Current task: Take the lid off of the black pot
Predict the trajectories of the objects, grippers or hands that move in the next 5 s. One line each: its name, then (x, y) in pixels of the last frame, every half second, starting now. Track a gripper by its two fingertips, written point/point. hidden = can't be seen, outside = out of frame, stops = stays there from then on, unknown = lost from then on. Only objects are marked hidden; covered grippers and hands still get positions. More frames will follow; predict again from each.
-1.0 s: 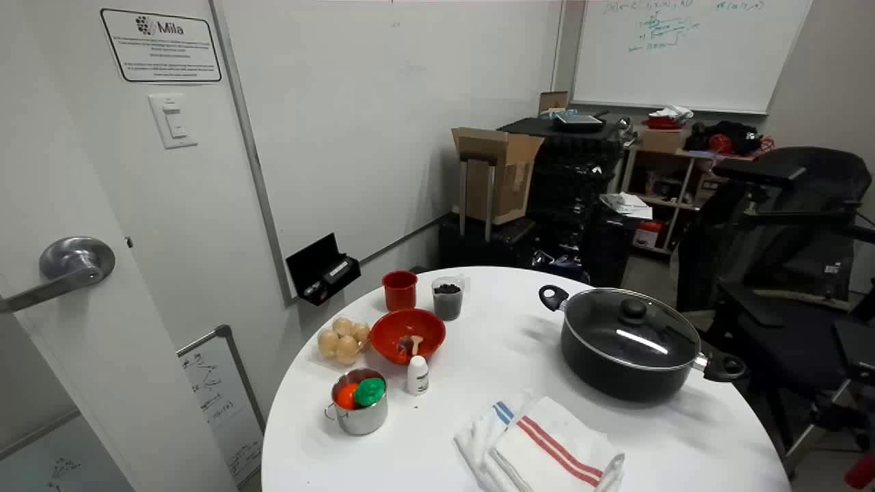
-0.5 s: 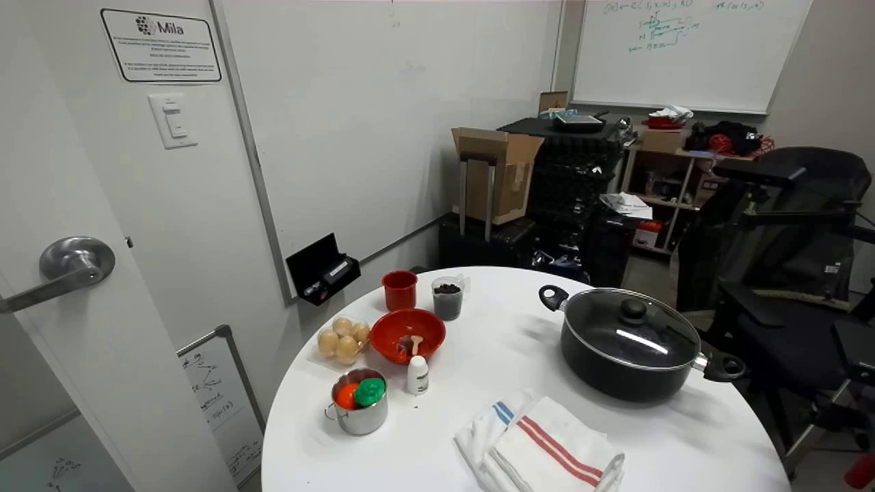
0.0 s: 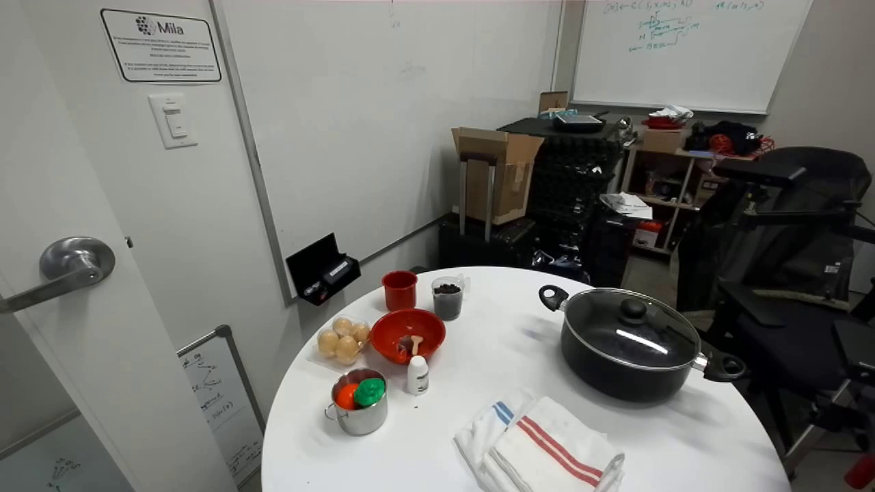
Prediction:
glass lid with black knob: (632, 327) (632, 327) (632, 327) (632, 327) (632, 327) (632, 327) (632, 327) (631, 327) (630, 327) (630, 324) (632, 309)
gripper: outside outside (776, 207)/(753, 216) (729, 257)/(692, 268) (702, 283)/(660, 293) (681, 295)/(637, 304) (661, 304)/(618, 312) (658, 308)/(615, 313) (646, 309)/(622, 311) (645, 308)/(622, 310) (646, 291)/(623, 292)

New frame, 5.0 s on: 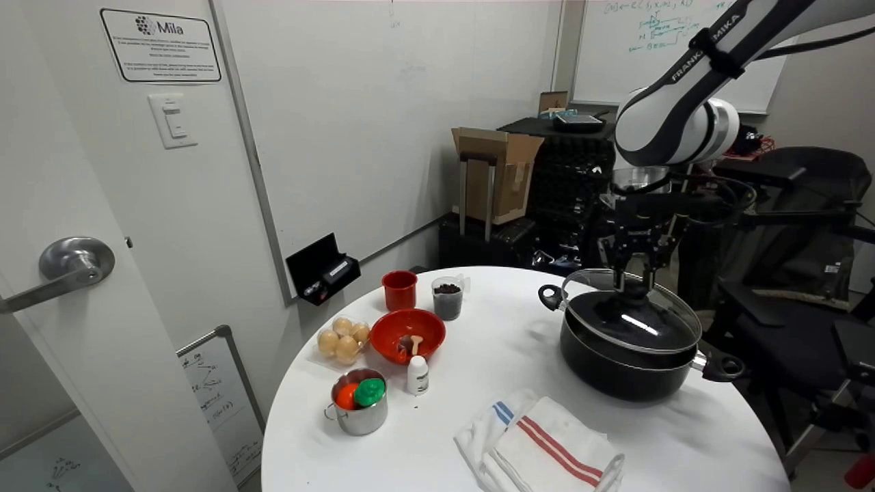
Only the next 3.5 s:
glass lid with black knob: (632, 309) (629, 311) (611, 316) (574, 342) (562, 359) (559, 379) (557, 407) (556, 435)
gripper: (646, 291)/(623, 292) (641, 286)/(619, 293) (619, 283)/(602, 298) (575, 302)/(561, 320) (560, 324)/(549, 344) (565, 350)/(555, 371) (565, 389)/(556, 412) (559, 410)/(548, 434)

